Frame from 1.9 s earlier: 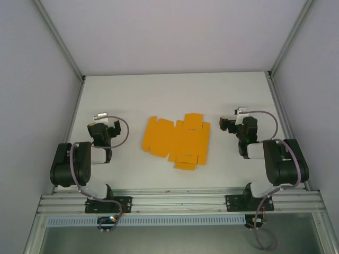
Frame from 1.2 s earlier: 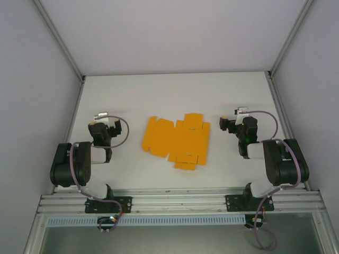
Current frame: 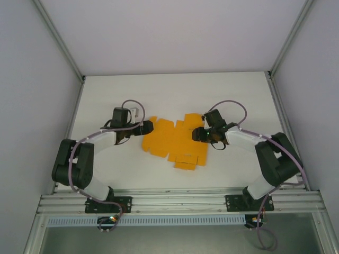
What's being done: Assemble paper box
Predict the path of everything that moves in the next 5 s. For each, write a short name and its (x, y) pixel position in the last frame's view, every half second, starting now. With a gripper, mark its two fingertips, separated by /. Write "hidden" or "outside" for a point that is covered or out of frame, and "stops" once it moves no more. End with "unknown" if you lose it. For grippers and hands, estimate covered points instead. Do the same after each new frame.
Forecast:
orange paper box: (176, 140) (173, 133) (169, 124) (169, 117) (170, 117) (172, 128) (175, 143) (175, 141) (174, 139) (173, 138) (171, 138)
robot's left gripper: (138, 126)/(152, 124) (153, 130)/(154, 130) (149, 116)/(149, 116) (145, 114)/(146, 114) (140, 116)/(144, 115) (119, 133)/(136, 127) (137, 113)/(152, 108) (156, 109)/(167, 105) (158, 111)/(166, 109) (168, 121)/(175, 122) (157, 115)/(170, 118)
robot's right gripper: (195, 136)/(203, 137) (194, 135)/(200, 136) (198, 121)/(209, 122) (195, 125)/(201, 127) (198, 124)/(198, 124) (198, 127)/(198, 127) (192, 122)/(192, 122) (189, 119)/(189, 119) (192, 120)/(192, 120) (192, 116)/(192, 116) (190, 118)/(190, 118)

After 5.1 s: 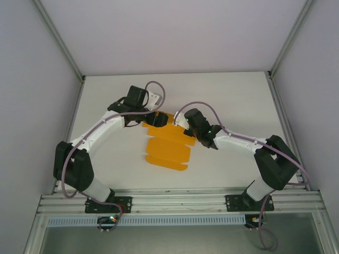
orange paper box: (170, 139) (169, 149) (167, 146) (164, 141) (161, 137) (159, 137) (160, 137) (159, 139) (160, 139) (160, 140) (161, 142)
robot's left gripper: (155, 113)/(167, 118) (155, 112)/(162, 120) (161, 115)/(161, 115) (169, 111)/(169, 111) (175, 107)/(177, 108) (154, 113)/(168, 115) (127, 127)/(140, 125) (139, 126)/(141, 126) (140, 125)/(140, 125) (145, 130)/(149, 131) (129, 126)/(141, 128)
robot's right gripper: (189, 119)/(189, 119) (187, 125)/(187, 125) (187, 124)/(187, 124) (187, 125)/(187, 125) (184, 127)/(184, 127) (183, 124)/(183, 124) (184, 123)/(184, 123) (183, 124)/(183, 124) (185, 123)/(185, 123) (184, 123)/(184, 123) (184, 126)/(184, 126)

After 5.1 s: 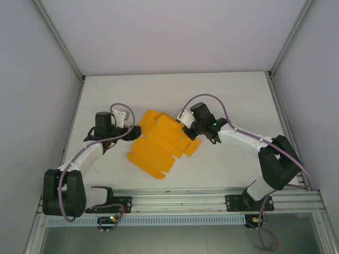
orange paper box: (161, 143) (162, 141) (163, 140) (164, 140) (165, 139) (167, 139) (168, 140) stops
robot's left gripper: (130, 126)/(141, 127) (142, 124)/(147, 126) (148, 128)/(148, 128) (150, 128)/(150, 128) (150, 127)/(150, 127) (152, 127)/(152, 127) (162, 123)/(169, 127) (146, 116)/(162, 122) (134, 114)/(148, 115) (147, 115)/(147, 115) (147, 116)/(147, 116)
robot's right gripper: (185, 126)/(185, 126) (186, 125)/(186, 125) (185, 126)/(188, 122) (188, 126)/(190, 122) (189, 122)/(189, 122) (189, 126)/(189, 126) (187, 129)/(187, 129) (192, 122)/(192, 122) (189, 118)/(189, 118) (186, 118)/(187, 116) (193, 125)/(195, 120)

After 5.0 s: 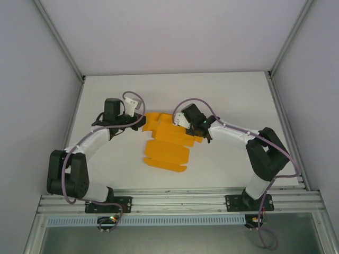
orange paper box: (169, 140) (171, 136) (172, 124) (172, 119) (171, 117) (173, 121) (174, 127) stops
robot's left gripper: (147, 116)/(147, 116) (147, 114)/(147, 114) (132, 112)/(147, 113) (118, 112)/(133, 106) (127, 108)/(140, 103) (147, 109)/(152, 108) (154, 117)/(159, 117) (152, 116)/(159, 118) (149, 121)/(158, 124) (125, 117)/(139, 115) (150, 120)/(159, 122)
robot's right gripper: (192, 124)/(194, 119) (195, 116)/(195, 116) (192, 105)/(192, 105) (191, 108)/(191, 108) (190, 101)/(190, 101) (190, 102)/(190, 102) (189, 107)/(189, 107) (188, 103)/(188, 103) (189, 109)/(189, 109) stops

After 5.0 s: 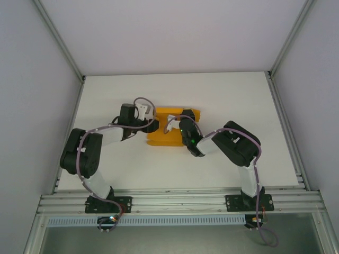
robot's left gripper: (150, 120)/(159, 121) (152, 116)/(160, 118) (156, 111)/(157, 111) (155, 112)/(155, 112) (148, 116)/(156, 115) (154, 113)/(154, 113) (149, 112)/(149, 112) (150, 114)/(150, 114) (152, 114)/(152, 114) (153, 114)/(153, 114) (154, 116)/(155, 116)
robot's right gripper: (188, 109)/(188, 109) (188, 109)/(188, 109) (188, 109)/(188, 109) (188, 110)/(188, 110) (187, 110)/(187, 110) (187, 112)/(187, 110) (186, 119)/(197, 103) (186, 109)/(204, 98) (179, 110)/(197, 101) (183, 110)/(202, 106) (201, 126)/(221, 122)

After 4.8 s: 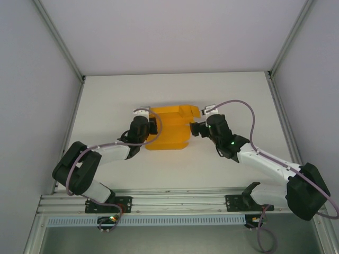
orange paper box: (169, 126) (170, 125) (168, 128) (168, 129) (169, 130) (167, 130) (168, 129) (167, 129) (165, 129) (163, 126) (161, 120)
robot's left gripper: (153, 116)/(154, 116) (155, 115)/(155, 115) (155, 116)/(156, 116) (156, 116)/(156, 116) (156, 117)/(156, 117) (155, 118)/(155, 118) (153, 117)/(154, 117) (155, 116)/(156, 116) (156, 116)/(156, 116) (148, 115)/(149, 115) (145, 108)/(146, 108)
robot's right gripper: (196, 121)/(215, 116) (198, 122)/(216, 117) (191, 120)/(208, 110) (199, 120)/(217, 111) (188, 118)/(204, 107) (181, 117)/(198, 108) (195, 123)/(214, 116) (208, 121)/(225, 118) (185, 121)/(197, 117) (193, 123)/(210, 122) (180, 117)/(186, 119)

